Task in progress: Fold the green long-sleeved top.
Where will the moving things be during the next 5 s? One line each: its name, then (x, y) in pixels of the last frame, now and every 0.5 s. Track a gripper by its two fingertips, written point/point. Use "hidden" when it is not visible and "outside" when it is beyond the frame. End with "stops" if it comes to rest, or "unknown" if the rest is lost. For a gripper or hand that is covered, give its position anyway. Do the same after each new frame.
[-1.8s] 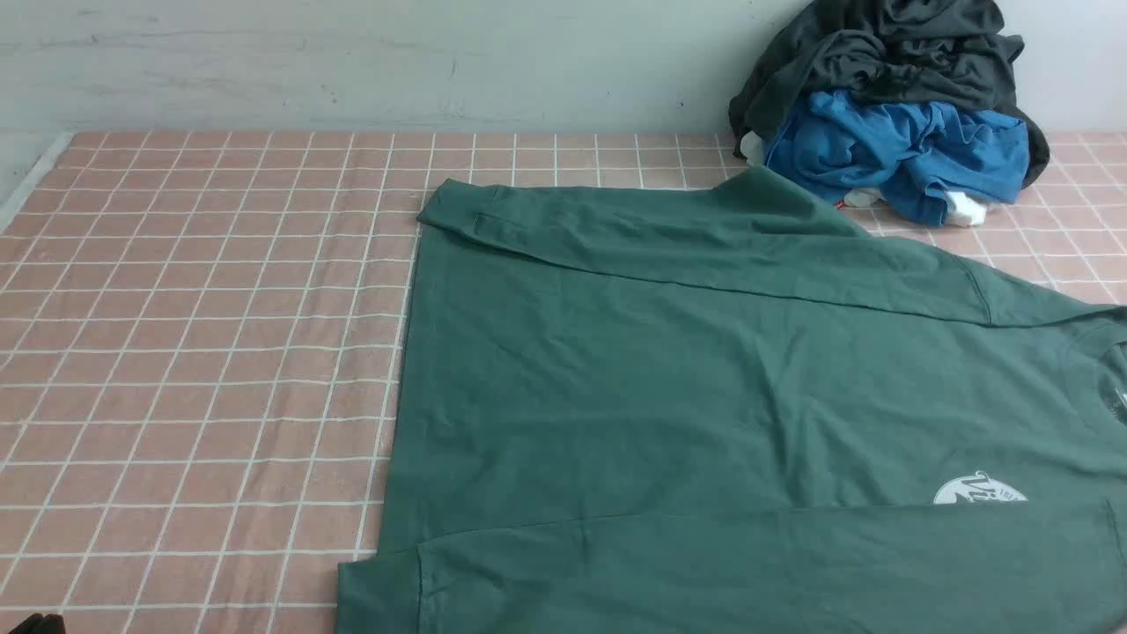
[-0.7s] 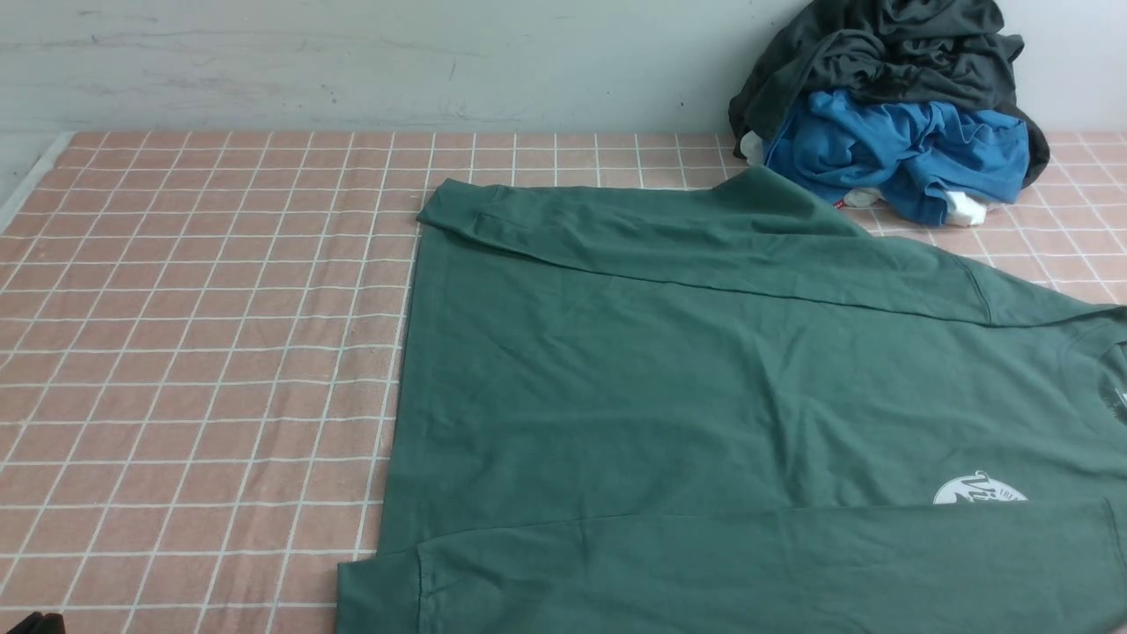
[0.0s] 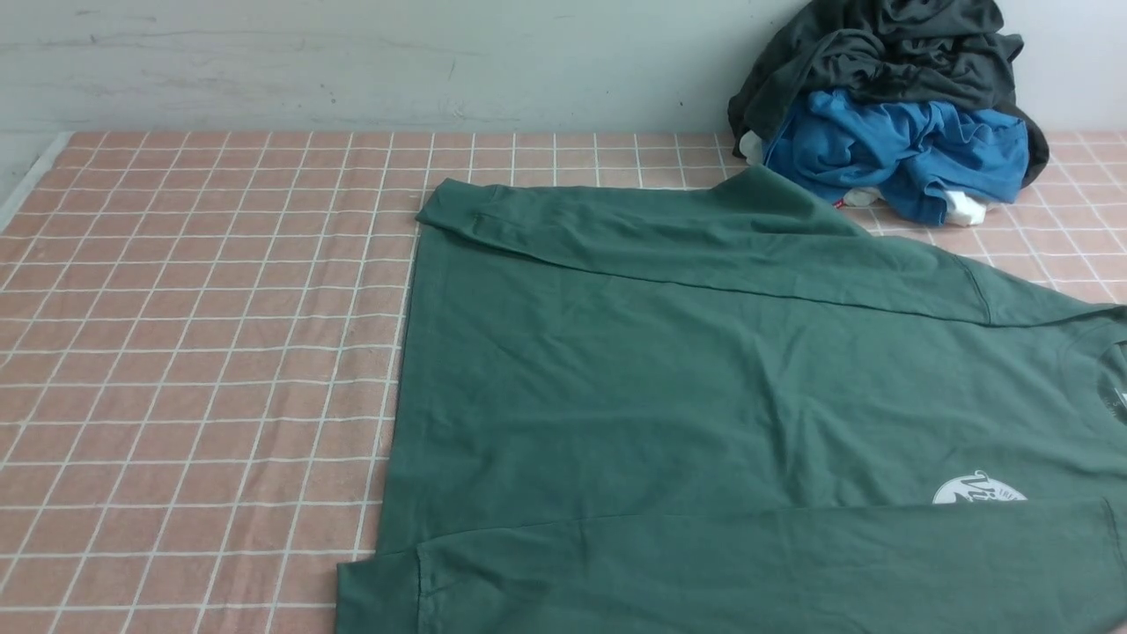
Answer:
robot's left gripper: outside (140, 397)/(141, 397) (318, 612)/(369, 623) (360, 567)/(362, 567) (371, 292)/(372, 293) (386, 204)/(428, 206) (425, 209)/(453, 207) (422, 161)/(422, 161) (389, 247)/(389, 247) (366, 359)/(368, 360) (393, 348)/(439, 356)
robot's right gripper: outside outside (968, 537)/(968, 537) (959, 531)/(959, 531) (958, 526)/(958, 526) (957, 521)/(957, 521) (966, 515)/(966, 515) (969, 509)/(969, 509) (969, 509)/(969, 509) (969, 513)/(969, 513) (961, 516)/(961, 516)

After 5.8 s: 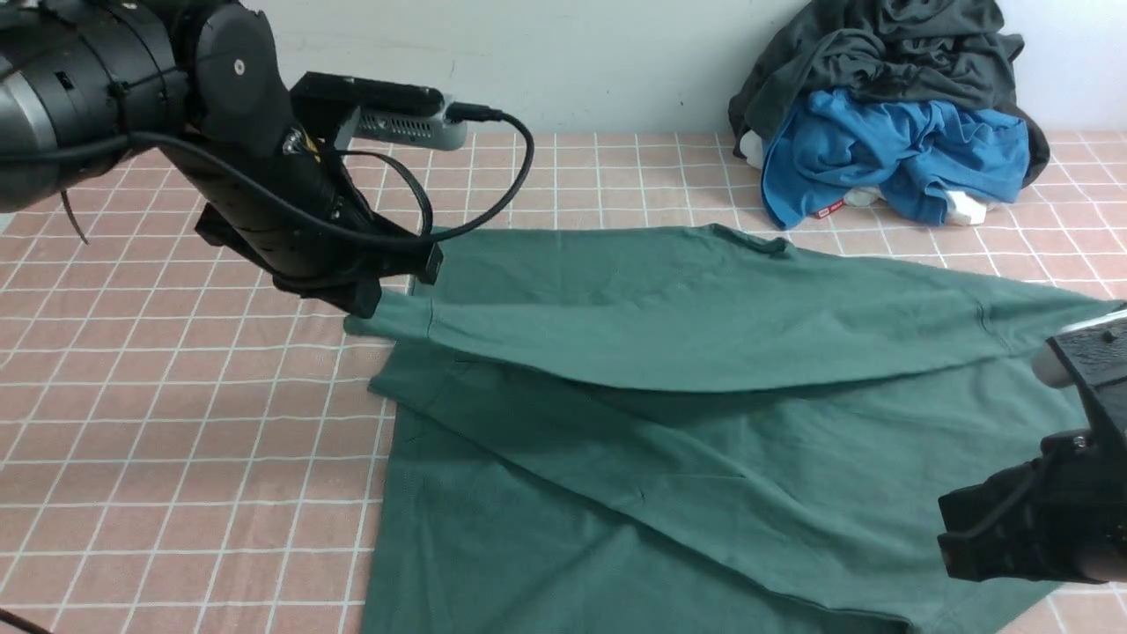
green long-sleeved top: (736, 451) (735, 452) (734, 453) (729, 456) (725, 459) (726, 462) (728, 462) (707, 434) (673, 376) (687, 359) (687, 359)
robot's left gripper: (366, 302)/(366, 302) (337, 431)/(371, 445) outside outside outside outside (338, 605)/(339, 605) (317, 605)/(318, 607) (380, 268)/(383, 270) (422, 208)/(439, 217) (460, 259)/(475, 266)
robot's right gripper: (957, 512)/(957, 512) (956, 510)/(956, 510) (952, 511)/(952, 511) (969, 546)/(969, 546) (997, 571)/(1012, 549) outside/(1039, 616) outside/(1011, 615) (1045, 571)/(1046, 568) (963, 295)/(964, 293) (892, 278)/(904, 269) (744, 295)/(746, 294)

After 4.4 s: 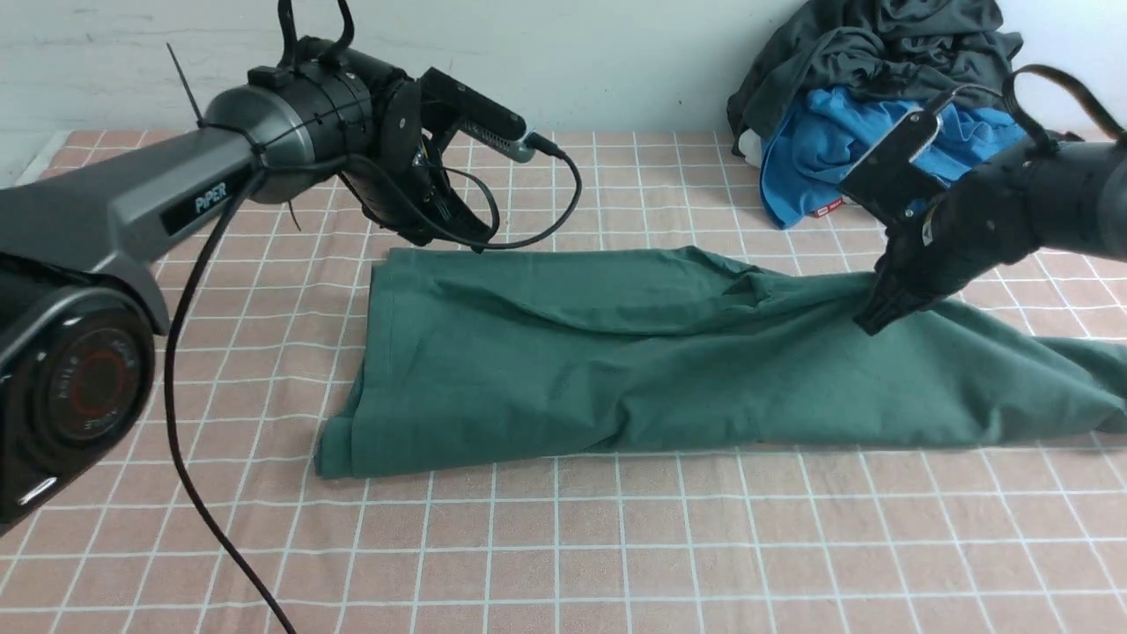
robot's left gripper: (423, 222)/(433, 228) (425, 215)/(451, 226) (456, 255)/(475, 264) (407, 272)/(441, 289) (423, 274)/(423, 274) (402, 286)/(430, 301) (435, 265)/(435, 265) (409, 229)/(411, 231) (353, 238)/(382, 247) (375, 289)/(389, 292) (386, 234)/(387, 234)
robot's right gripper: (896, 286)/(901, 281) (827, 271)/(842, 263) (704, 301)/(704, 301) (732, 244)/(734, 243) (737, 260)/(738, 260) (734, 265)/(736, 264) (734, 270)/(736, 270) (746, 271)/(748, 270) (867, 213)/(871, 211) stops

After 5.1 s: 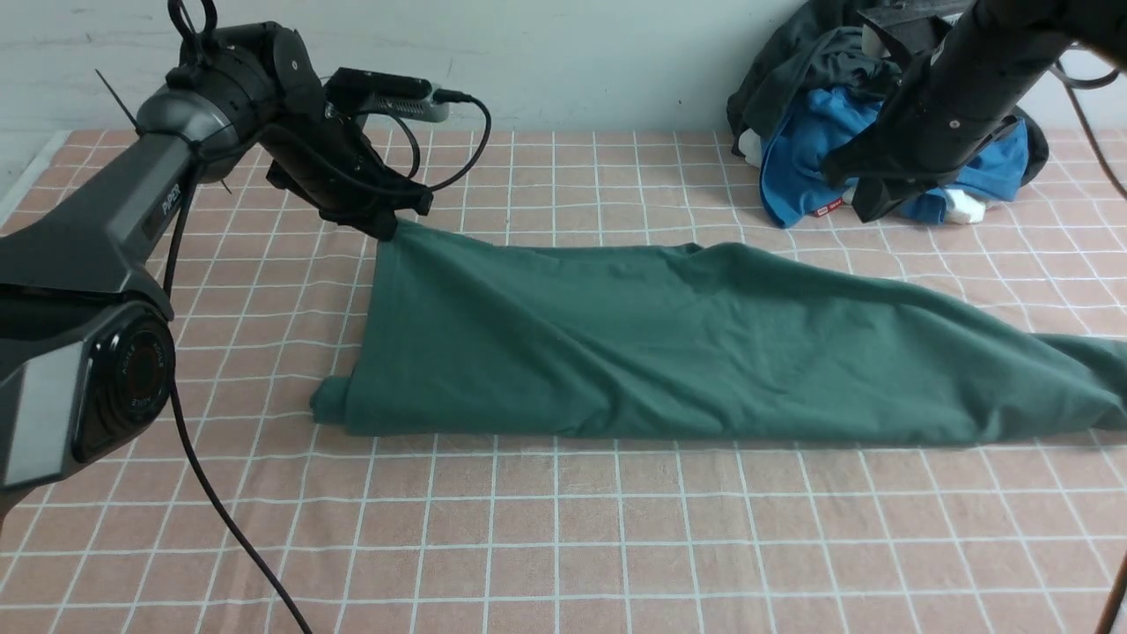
green long-sleeved top: (690, 345) (690, 347) (690, 347) (707, 344) (700, 340) (625, 350) stops
robot's left gripper: (386, 229)/(387, 229) (326, 200)/(352, 205) outside outside (39, 529)/(46, 531) outside outside outside outside stops
robot's right gripper: (860, 213)/(864, 212) (997, 293)/(1015, 288) (1100, 404)/outside outside (810, 174)/(814, 173) (480, 290)/(515, 278) (509, 315)/(525, 309) (447, 247)/(447, 247) (831, 278)/(831, 278) (1048, 580)/(1048, 580) outside

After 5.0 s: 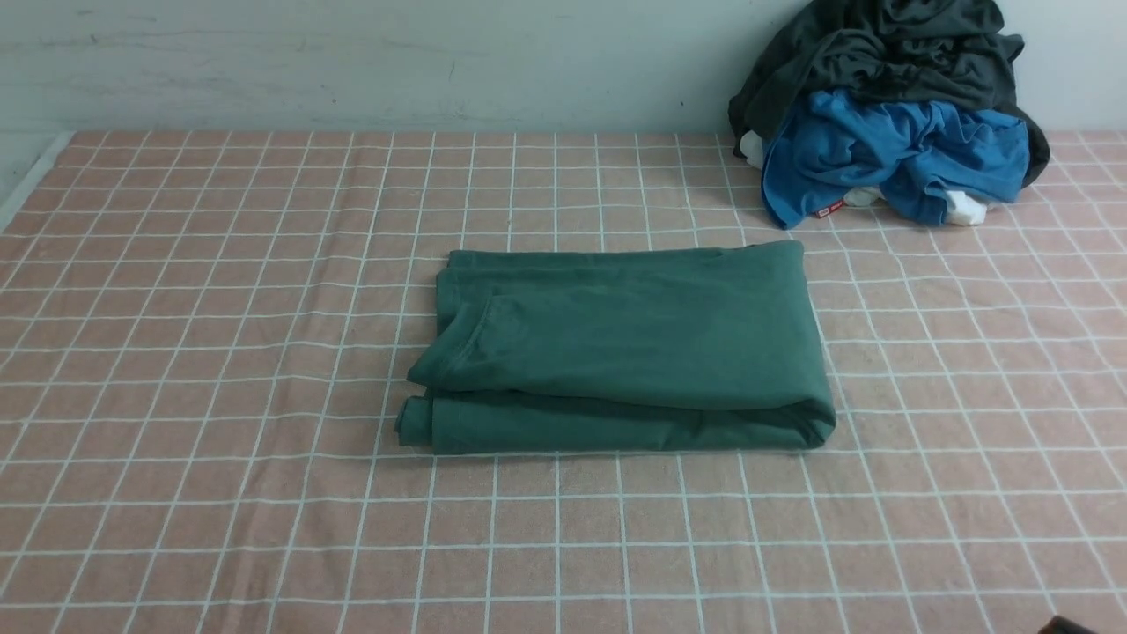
robot's left gripper: outside outside outside outside (2, 582)/(10, 583) (34, 632)/(41, 632) stops
robot's right gripper: (1057, 632)/(1057, 632) outside outside stops

